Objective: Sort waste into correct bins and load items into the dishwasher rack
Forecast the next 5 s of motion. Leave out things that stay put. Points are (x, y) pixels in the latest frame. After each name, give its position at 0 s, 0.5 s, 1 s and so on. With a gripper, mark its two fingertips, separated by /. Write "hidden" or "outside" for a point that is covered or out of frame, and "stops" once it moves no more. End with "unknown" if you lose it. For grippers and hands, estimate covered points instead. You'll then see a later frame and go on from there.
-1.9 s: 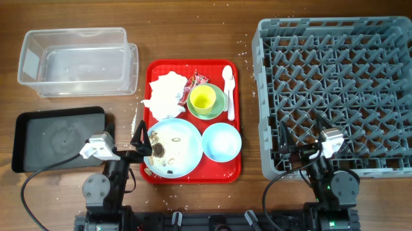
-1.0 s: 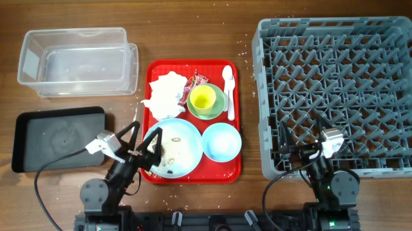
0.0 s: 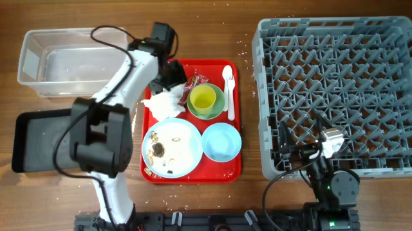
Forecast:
crumpled white napkin: (165, 98) (165, 93) (146, 85) (114, 73) (90, 65) stops
red candy wrapper: (192, 87) (190, 85) (189, 85) (188, 87) (187, 89) (181, 89) (161, 80) hidden (77, 73) stops
robot's left gripper: (164, 88)/(182, 81) (171, 97)/(171, 97) (145, 61)/(145, 61) (68, 56)/(79, 37) (156, 69)/(179, 60) (176, 91)/(191, 86) (129, 48)/(129, 48) (77, 86)/(92, 57) (169, 118)/(174, 114) (195, 138)/(199, 135) (195, 130)/(200, 126)

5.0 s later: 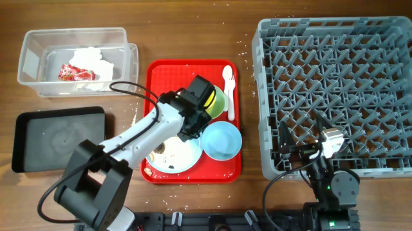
light blue plate: (172, 144) (172, 148) (173, 152) (166, 146) (162, 138) (153, 123) (90, 109) (56, 107) (60, 112) (64, 122) (100, 120)
light blue bowl: (221, 141) (222, 147) (222, 153) (216, 154) stops
robot's left gripper: (195, 130)/(200, 126) (199, 132)/(200, 131) (198, 136)/(199, 136) (188, 125)/(188, 125) (186, 117)/(186, 117) (179, 109)/(179, 109) (108, 80)/(108, 80) (36, 83)/(36, 83) (32, 90)/(32, 90) (26, 120)/(26, 120) (84, 107)/(84, 107)

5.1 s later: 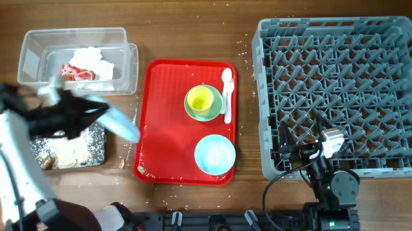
light blue plate: (112, 118) (152, 132) (170, 139) stops
yellow cup: (200, 100) (200, 100) (200, 100) (200, 100) (200, 100) (218, 90) (252, 72) (286, 54) (321, 50) (327, 58) (329, 66)
robot's left gripper: (106, 106)/(106, 106) (184, 125)/(185, 125) (117, 108)/(141, 82) (63, 131)/(80, 96) (56, 134)/(74, 99) stops
robot's right gripper: (283, 122)/(315, 115) (283, 122)/(315, 115) (305, 123)/(324, 108) (233, 51)/(257, 40) (182, 95)/(209, 83) (182, 103)/(192, 98) (199, 80)/(199, 80) (294, 44)/(294, 44) (333, 39)/(333, 39) (348, 65)/(348, 65) (330, 31)/(330, 32)

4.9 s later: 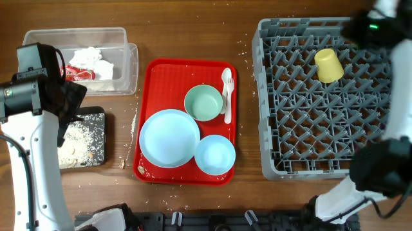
green bowl: (203, 103) (203, 103) (203, 103) (203, 103) (241, 86) (374, 47) (371, 62) (373, 71) (374, 77) stops
white plastic spoon: (225, 90) (225, 90) (225, 90) (225, 90) (225, 90) (225, 90) (225, 90) (225, 90) (225, 90) (228, 87) (268, 57)
robot's right gripper: (343, 30)/(346, 32) (345, 67)/(345, 67) (192, 75)/(214, 71) (179, 99)/(195, 98) (203, 77)/(204, 77) (373, 38)/(373, 38) (396, 61)/(395, 68) (294, 29)/(309, 35) (215, 95)/(230, 93) (214, 96)/(224, 95) (227, 71)/(228, 71)

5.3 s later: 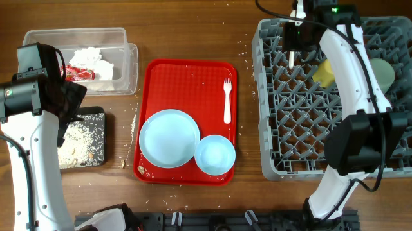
light blue bowl: (215, 155) (215, 155) (215, 155) (215, 155) (215, 155) (215, 155) (215, 155) (215, 155) (215, 155) (215, 154) (218, 139)
white plastic spoon: (292, 40) (286, 56) (281, 69) stops
white plastic fork: (227, 101) (227, 101) (225, 101) (216, 103) (216, 103) (242, 89) (268, 75) (288, 64) stops
robot's right gripper: (290, 43)/(293, 43) (230, 72)/(245, 72) (222, 98)/(232, 98) (230, 87)/(231, 87) (209, 98)/(218, 95) (215, 104)/(216, 104) (271, 53)/(273, 53) (273, 53)/(301, 55) (238, 101)/(262, 97) (196, 162)/(215, 150) (193, 172)/(203, 161)

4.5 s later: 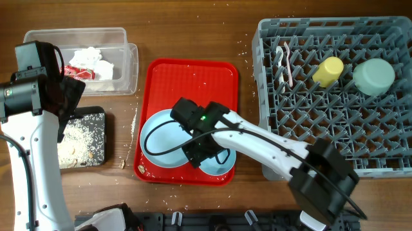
light blue plate: (170, 139) (171, 139) (172, 139) (172, 139) (172, 139) (172, 139) (172, 139) (172, 139) (172, 141) (190, 128) (285, 37)
light blue bowl: (215, 155) (218, 140) (220, 126) (287, 91) (314, 98) (329, 117) (338, 128) stops
robot's right gripper: (194, 161)/(214, 149) (193, 172)/(204, 161) (208, 161)/(208, 161) (312, 73)/(312, 73) (309, 90)/(309, 91) (346, 93)/(360, 111) (268, 73)/(294, 77) (202, 125)/(209, 122) (191, 119)/(201, 114) (204, 127)/(204, 127) (322, 39)/(322, 39)

